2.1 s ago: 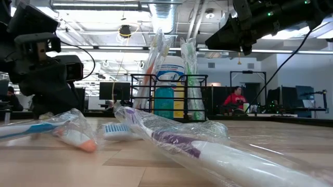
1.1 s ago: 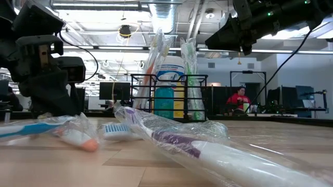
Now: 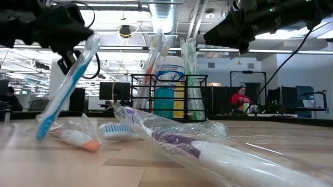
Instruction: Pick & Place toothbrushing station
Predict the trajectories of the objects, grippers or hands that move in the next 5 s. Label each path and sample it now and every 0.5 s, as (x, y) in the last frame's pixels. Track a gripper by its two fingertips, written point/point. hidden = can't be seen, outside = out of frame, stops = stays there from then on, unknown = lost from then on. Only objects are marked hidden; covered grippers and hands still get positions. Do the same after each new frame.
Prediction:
wrapped blue toothbrush: (68, 87) (109, 49) (130, 44) (136, 34) (139, 43) (143, 52) (146, 62) (145, 68) (142, 69) (138, 67) (137, 66)
robot's left gripper: (93, 35)/(93, 35) outside outside outside (140, 8)/(140, 8) (142, 1)/(142, 1) (149, 21)/(149, 21) (146, 29)/(146, 29) (142, 42)/(142, 41) (131, 44)/(131, 40) (125, 42)/(123, 38)
robot's right gripper: (203, 37)/(204, 42) (203, 35)/(204, 39) (202, 35)/(204, 39) (202, 36)/(204, 40) (202, 36)/(204, 40) (202, 38)/(204, 42) (203, 38)/(204, 42) (203, 38)/(204, 42) (203, 38)/(204, 42) (203, 38)/(204, 42) (213, 43)/(211, 49)

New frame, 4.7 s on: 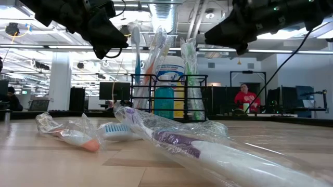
wrapped green toothbrush: (204, 129) (204, 129) (204, 129) (204, 129) (204, 129) (204, 129) (204, 129) (203, 129) (202, 129) (198, 116) (193, 102)
wrapped purple toothbrush: (216, 155) (216, 155) (216, 155) (216, 155) (216, 155) (216, 155) (216, 155) (215, 155) (215, 155) (211, 156) (208, 156)
robot's right gripper: (204, 36)/(205, 41) (219, 60)/(215, 66) (216, 111)/(209, 110) (230, 123)/(220, 119) (227, 121)/(216, 117) (228, 137)/(215, 131) (221, 126)/(208, 121) (224, 140)/(210, 133) (224, 140)/(215, 135) (219, 136)/(219, 136) (207, 113)/(207, 113)

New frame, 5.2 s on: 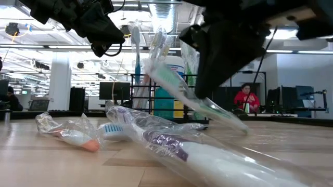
wrapped green toothbrush: (191, 97) (169, 71) (152, 63) (138, 53) (128, 43) (121, 46) (106, 81) (103, 123) stops
robot's left gripper: (124, 41)/(122, 37) (120, 31)/(118, 27) (110, 15)/(106, 10) (107, 7)/(102, 3) (111, 9)/outside (122, 8)/outside outside (115, 37)/(111, 33) (104, 75)/(102, 74) (100, 98)/(95, 100) (98, 107)/(88, 112)
robot's right gripper: (198, 98)/(198, 98) (169, 63)/(169, 63) (149, 41)/(149, 41) (136, 21)/(136, 21) (127, 4)/(127, 4) (124, 5)/(124, 5) (124, 6)/(124, 6) (151, 26)/(151, 26) (159, 26)/(159, 26) stops

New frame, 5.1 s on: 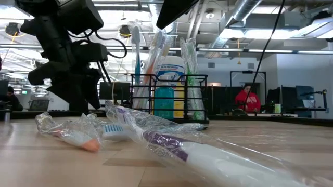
wrapped green toothbrush: (103, 123) (102, 122) (111, 107) (120, 93) (127, 59) (127, 34) (129, 38) (131, 45) (132, 45) (130, 42) (132, 17)
robot's left gripper: (98, 108)/(88, 112) (95, 119)/(86, 124) (88, 121)/(87, 122) (78, 118)/(78, 118) (72, 80)/(71, 80) (74, 54)/(74, 54) (73, 52)/(72, 52) (73, 52)/(73, 51) (74, 51)/(74, 50) (76, 51)/(72, 47) (87, 27)/(81, 20)
robot's right gripper: (159, 27)/(159, 27) (159, 27)/(159, 27) (159, 27)/(159, 27) (158, 26)/(158, 26) (140, 13)/(140, 13) (131, 3)/(131, 9) (125, 21)/(126, 28) (127, 42)/(128, 47) (128, 50)/(129, 54) (128, 46)/(128, 47) (132, 24)/(132, 25)

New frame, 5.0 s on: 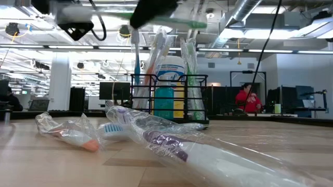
wrapped green toothbrush: (132, 17) hidden hidden hidden hidden hidden hidden (197, 2) (185, 3) (180, 5) (180, 5)
robot's left gripper: (87, 27)/(81, 20) (94, 8)/outside outside outside outside outside outside outside outside outside outside
robot's right gripper: (132, 24)/(132, 25) outside outside outside outside outside outside outside outside stops

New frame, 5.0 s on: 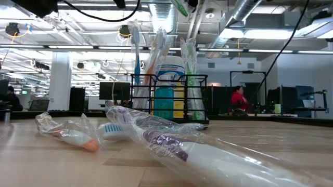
wrapped green toothbrush: (180, 5) (178, 7) (167, 5) (153, 7) (147, 26) (141, 45) (138, 61) (139, 65) stops
robot's left gripper: outside outside outside outside outside (130, 13)/(130, 13) (138, 39)/(137, 39) (139, 54)/(139, 54) (140, 55)/(140, 54) (137, 52)/(137, 47) (130, 54)/(129, 50)
robot's right gripper: outside (155, 3)/(155, 6) (157, 13)/(158, 16) (162, 27)/(163, 29) outside outside outside outside outside outside outside

